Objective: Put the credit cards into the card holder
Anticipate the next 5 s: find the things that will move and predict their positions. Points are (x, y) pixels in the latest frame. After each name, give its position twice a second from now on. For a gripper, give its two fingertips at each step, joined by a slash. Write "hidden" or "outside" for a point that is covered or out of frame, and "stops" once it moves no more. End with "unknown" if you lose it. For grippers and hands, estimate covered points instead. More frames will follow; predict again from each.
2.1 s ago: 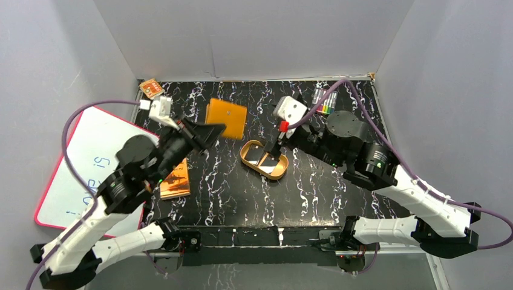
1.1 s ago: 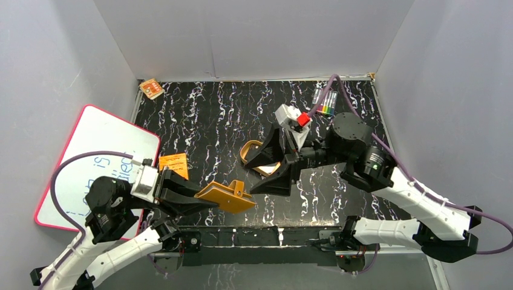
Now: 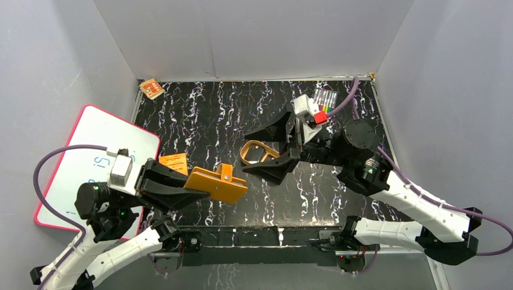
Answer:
orange leather card holder: (216, 185) (217, 185) (218, 186) (221, 185) (223, 184) (219, 182) (217, 180) (221, 176) (222, 173) stops
robot's left gripper: (211, 184)/(210, 190) (212, 186)/(211, 191) (212, 185)/(211, 191) (213, 185)/(212, 191) (218, 184)/(217, 189) (218, 185)/(217, 190) (211, 180)/(211, 185) (218, 172)/(218, 176) stops
robot's right gripper: (242, 166)/(244, 136) (239, 162)/(239, 133) (233, 166)/(231, 138) (231, 168)/(227, 140) (227, 167)/(220, 141) (237, 133)/(240, 121) (242, 137)/(245, 119) (233, 156)/(236, 139) (237, 161)/(239, 133) (232, 159)/(234, 136) (231, 159)/(233, 137)

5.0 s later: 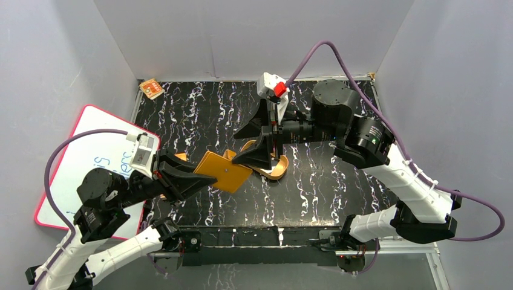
orange leather card holder: (223, 171) (224, 169) (225, 169) (236, 156) (241, 151) (240, 155) (239, 157) stops
robot's left gripper: (217, 172)/(218, 176) (218, 171)/(219, 175) (220, 169)/(220, 173) (219, 168)/(219, 172) (230, 151)/(232, 153) (237, 159)/(239, 159) stops
robot's right gripper: (231, 159)/(233, 137) (229, 158)/(230, 141) (229, 156)/(230, 146) (234, 149)/(235, 147) (240, 134)/(242, 132) (245, 151)/(254, 141) (249, 152)/(260, 142) (243, 148)/(252, 139) (245, 144)/(249, 141) (249, 142)/(249, 142) (249, 146)/(249, 146)

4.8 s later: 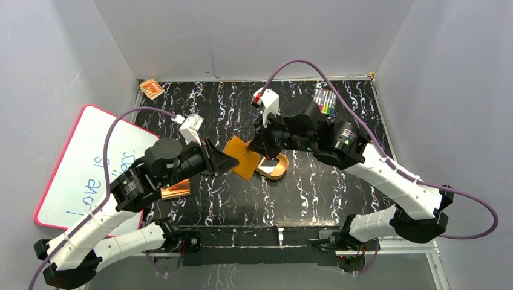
robot's right gripper: (248, 147)/(248, 147) (245, 152)/(245, 152) (244, 153)/(244, 153) (241, 154)/(241, 154) (240, 156)/(240, 156) (239, 156)/(239, 156) (238, 156)/(238, 156) (238, 156)/(238, 156) (235, 157)/(235, 157) (235, 155)/(235, 155) (235, 152)/(235, 152)

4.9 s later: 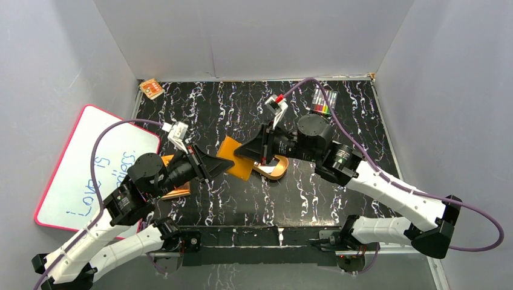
orange leather card holder: (236, 158) (232, 150) (225, 139) (234, 144) (246, 158) (254, 164) (251, 160) stops
robot's left gripper: (232, 160)/(234, 161) (230, 153)/(231, 153) (215, 141)/(216, 142) (228, 145)/(230, 145) (243, 162)/(246, 162) (248, 165)/(251, 164) (245, 161)/(248, 160) stops
robot's right gripper: (234, 152)/(234, 152) (236, 157)/(236, 157) (246, 163)/(254, 153) (251, 132)/(270, 114) (257, 134)/(272, 120) (257, 149)/(268, 139) (257, 156)/(268, 146) (254, 153)/(262, 147) (255, 150)/(260, 147) (257, 148)/(257, 148) (253, 150)/(253, 150)

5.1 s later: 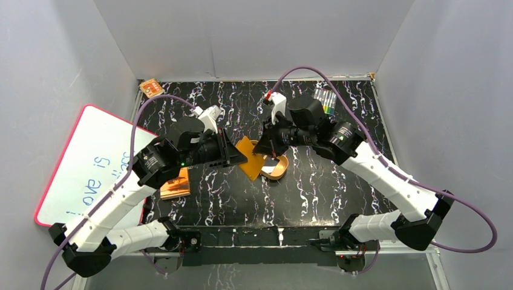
orange leather card holder: (249, 159) (248, 159) (247, 160) (245, 162) (244, 164) (241, 166) (238, 168) (235, 161) (233, 165) (235, 171) (236, 173)
robot's left gripper: (244, 159)/(246, 159) (243, 160)/(246, 159) (242, 160)/(245, 160) (240, 163)/(243, 162) (239, 165)/(241, 164) (237, 166)/(240, 166) (234, 168)/(237, 168) (232, 167)/(234, 166) (230, 160)/(232, 160) (227, 172)/(228, 174) (232, 173)/(232, 176)
robot's right gripper: (254, 150)/(254, 150) (252, 151)/(252, 151) (251, 152)/(251, 152) (248, 154)/(248, 154) (246, 156)/(246, 156) (243, 159)/(243, 159) (238, 162)/(238, 162) (233, 167)/(237, 166) (237, 170)/(248, 160) (251, 168)/(259, 152) (247, 173)/(247, 167)

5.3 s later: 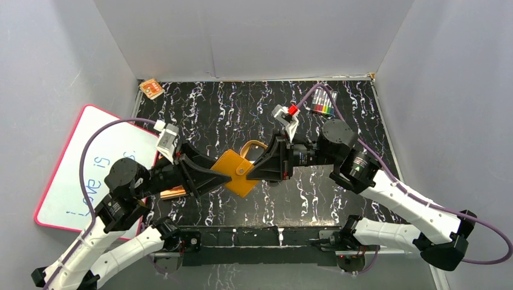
orange leather card holder: (235, 173) (238, 157) (240, 152) (236, 173) (234, 195) (238, 192) (236, 190) (236, 190) (236, 190) (237, 190) (240, 188)
robot's left gripper: (230, 165)/(232, 175) (233, 156)/(233, 167) (239, 155)/(239, 158) (236, 170)/(238, 170) (232, 198)/(234, 198) (229, 193)/(236, 188) (212, 191)/(230, 180) (204, 172)/(225, 161) (208, 188)/(228, 180) (222, 196)/(238, 189) (222, 184)/(241, 177)
robot's right gripper: (246, 173)/(246, 171) (252, 157)/(252, 155) (249, 156)/(250, 154) (267, 162)/(281, 152) (273, 170)/(290, 163) (270, 172)/(286, 165) (270, 174)/(288, 167) (276, 163)/(299, 163) (280, 170)/(301, 167) (275, 175)/(296, 171) (278, 168)/(299, 165)

